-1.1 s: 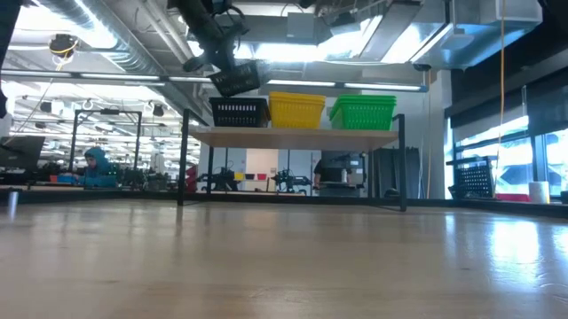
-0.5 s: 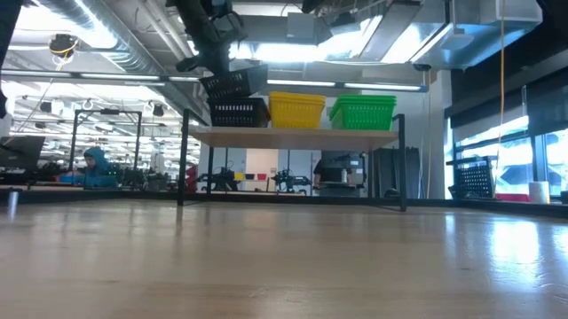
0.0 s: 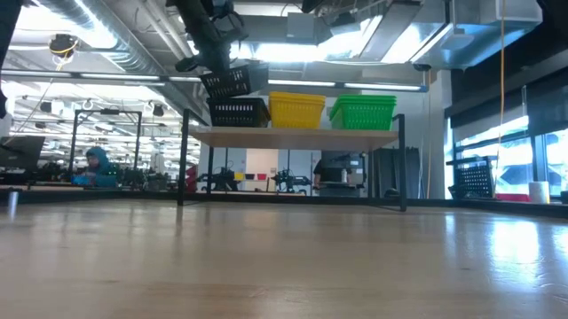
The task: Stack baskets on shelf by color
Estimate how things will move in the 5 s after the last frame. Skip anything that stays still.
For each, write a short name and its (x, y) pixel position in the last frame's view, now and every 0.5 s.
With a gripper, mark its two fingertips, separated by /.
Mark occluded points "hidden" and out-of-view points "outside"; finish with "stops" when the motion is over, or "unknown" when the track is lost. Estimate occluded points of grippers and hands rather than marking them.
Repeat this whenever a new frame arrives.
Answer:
black plastic basket: (234, 82) (235, 82) (236, 84) (236, 88) (237, 97) (238, 105) (238, 110) stops
robot's left gripper: (231, 78)/(231, 78) (232, 78)/(232, 78) (233, 80)/(233, 80) (230, 87)/(233, 85) (233, 84)/(236, 82) (236, 79)/(239, 77) (222, 33)/(223, 31) outside outside outside outside
robot's right gripper: (305, 13)/(307, 13) (305, 13)/(307, 13) (305, 13)/(307, 13) (305, 13)/(307, 13) (305, 13)/(307, 13) (305, 13)/(307, 13) (317, 5)/(317, 5) outside outside outside outside

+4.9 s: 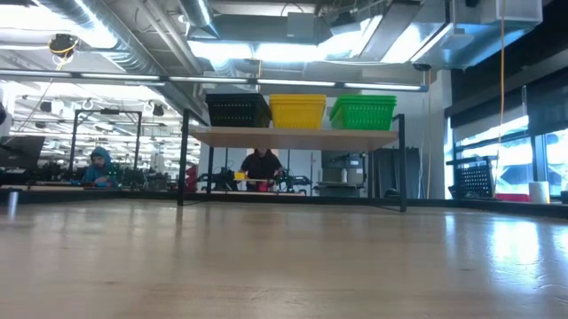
robot's left gripper: outside outside outside (141, 2)/(141, 2) (153, 41)/(153, 41) (153, 58)/(153, 58) stops
robot's right gripper: outside outside outside (465, 5)/(465, 5) (467, 32)/(467, 32) (465, 50)/(465, 50) stops

